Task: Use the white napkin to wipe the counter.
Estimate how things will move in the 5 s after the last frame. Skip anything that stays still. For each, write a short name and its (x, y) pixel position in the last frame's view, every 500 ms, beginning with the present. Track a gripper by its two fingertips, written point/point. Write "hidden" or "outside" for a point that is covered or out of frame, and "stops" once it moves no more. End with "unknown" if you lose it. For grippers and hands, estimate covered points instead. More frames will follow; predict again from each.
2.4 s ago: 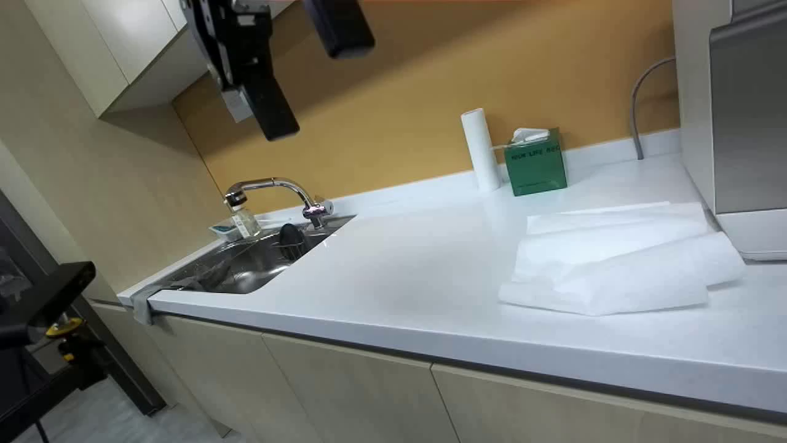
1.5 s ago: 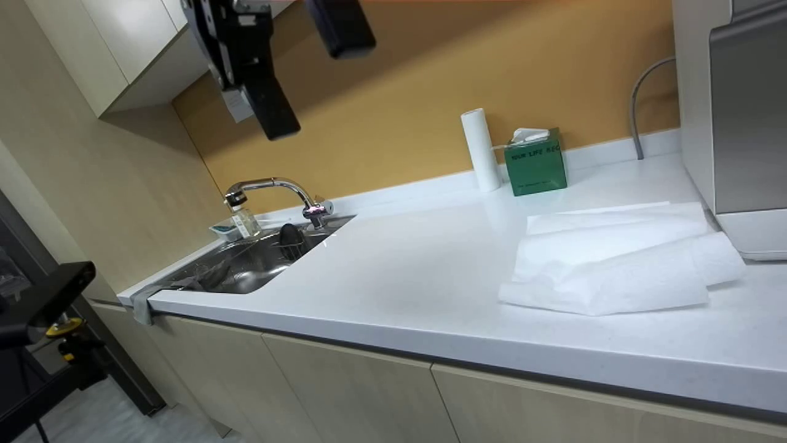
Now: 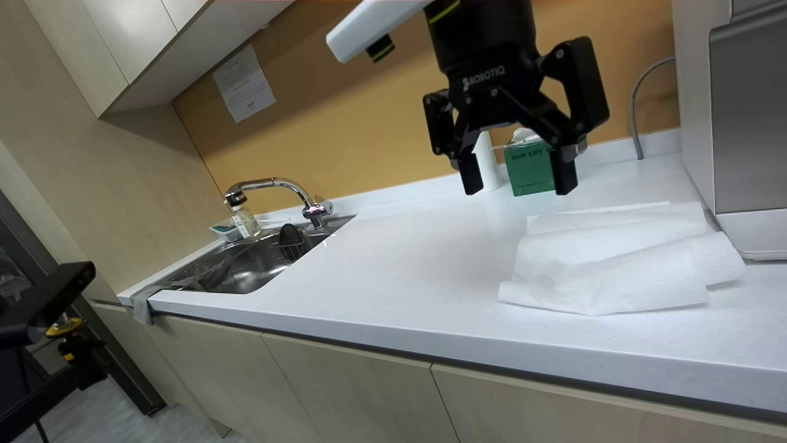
white napkin: (619, 261) (619, 261) (619, 261) (618, 261) (617, 265) (592, 264) (542, 262) (482, 268) (518, 279) (555, 290) (570, 292)
gripper: (564, 190)/(479, 191) (598, 218)/(514, 215) (655, 237)/(569, 232) (723, 246)/(626, 240) (711, 271)/(636, 264) (649, 275)/(626, 272) (569, 276)/(568, 276) (487, 283)/(486, 283) (480, 306)/(479, 306) (557, 322)/(556, 322) (605, 314)/(604, 314)

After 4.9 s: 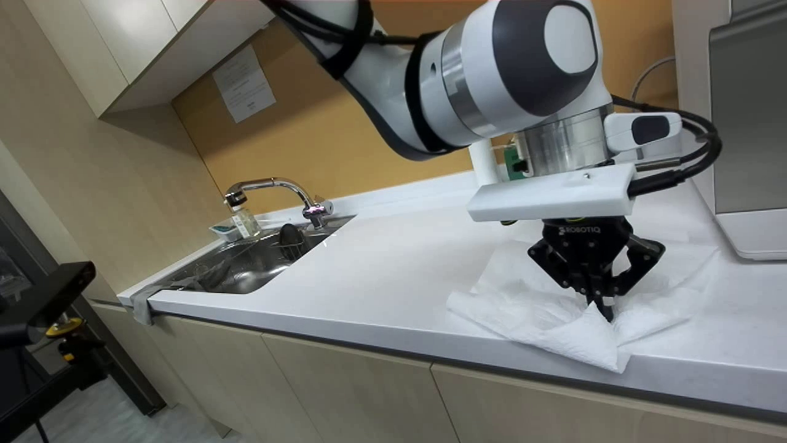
white napkin: (582, 298) (537, 275) (505, 266) (496, 249) (510, 231) (529, 213) (587, 214) (569, 249) (497, 283) (463, 274) (474, 257)
gripper: (603, 321)/(602, 321) (563, 291)/(562, 291) (520, 284)/(519, 284) (509, 267)/(508, 267) (490, 242)/(489, 242) (532, 225)/(531, 225) (608, 228)/(607, 228) (589, 271)/(588, 271) (507, 313)/(506, 313) (477, 292)/(476, 292) (481, 271)/(481, 271)

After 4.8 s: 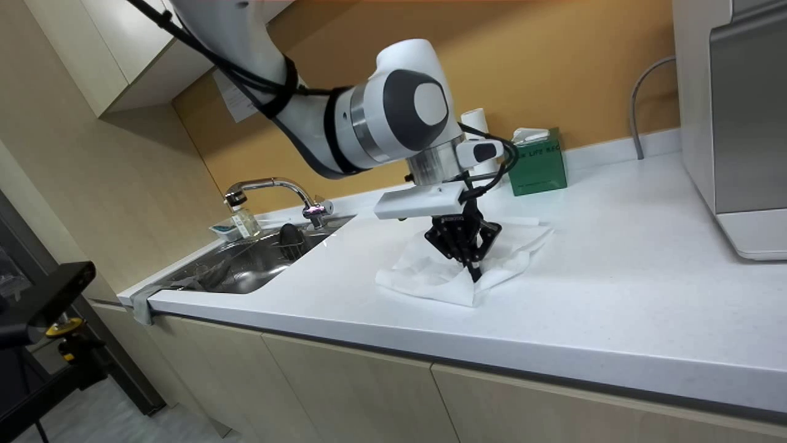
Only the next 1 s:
white napkin: (465, 261) (486, 251) (488, 250)
gripper: (476, 277)/(475, 277) (498, 266)/(492, 265) (515, 228)/(484, 227)

